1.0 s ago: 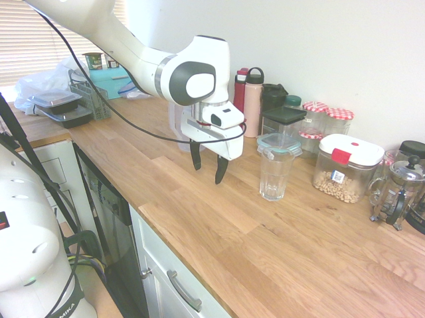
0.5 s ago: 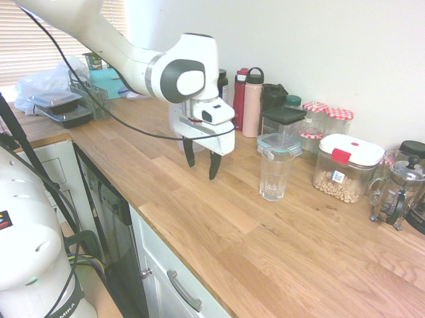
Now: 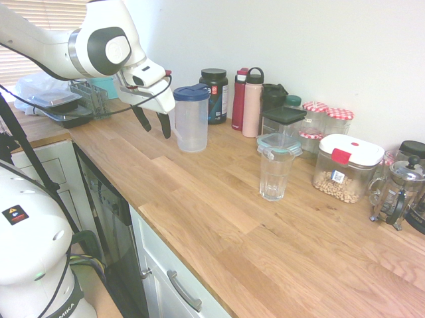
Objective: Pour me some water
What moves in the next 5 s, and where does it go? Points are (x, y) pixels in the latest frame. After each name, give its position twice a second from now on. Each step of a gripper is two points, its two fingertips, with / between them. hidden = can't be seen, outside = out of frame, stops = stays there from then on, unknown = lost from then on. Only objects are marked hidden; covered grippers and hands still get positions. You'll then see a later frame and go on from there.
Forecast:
clear pitcher with blue lid: (191, 118) (191, 118) (191, 118) (191, 118) (191, 118) (189, 117) (183, 116) (190, 127) (218, 137) (249, 147) (270, 156)
gripper: (170, 136)/(152, 130) (179, 116)/(161, 111) (186, 116)/(170, 111) (183, 115)/(172, 112) (180, 114)/(176, 113) (177, 115)/(176, 114) (167, 109)/(166, 109) (174, 120)/(172, 120) (201, 164)/(198, 163) (250, 162)/(246, 161) (261, 121)/(257, 120)

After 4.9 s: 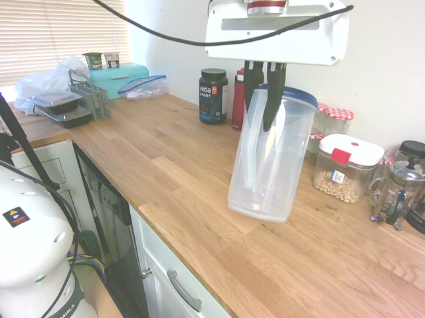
clear pitcher with blue lid: (271, 154) (267, 161) (264, 169) (259, 170) (253, 167) (255, 170) (229, 149) (173, 120) (164, 123) (179, 120) (182, 119)
gripper: (260, 124)/(257, 124) (259, 133)/(256, 132) (256, 138)/(253, 138) (259, 136)/(256, 135) (247, 139)/(244, 138) (221, 173)/(219, 172) (222, 143)/(220, 142) (153, 112)/(152, 112) (149, 120)/(148, 119) (167, 115)/(166, 114) (166, 113)/(166, 112)

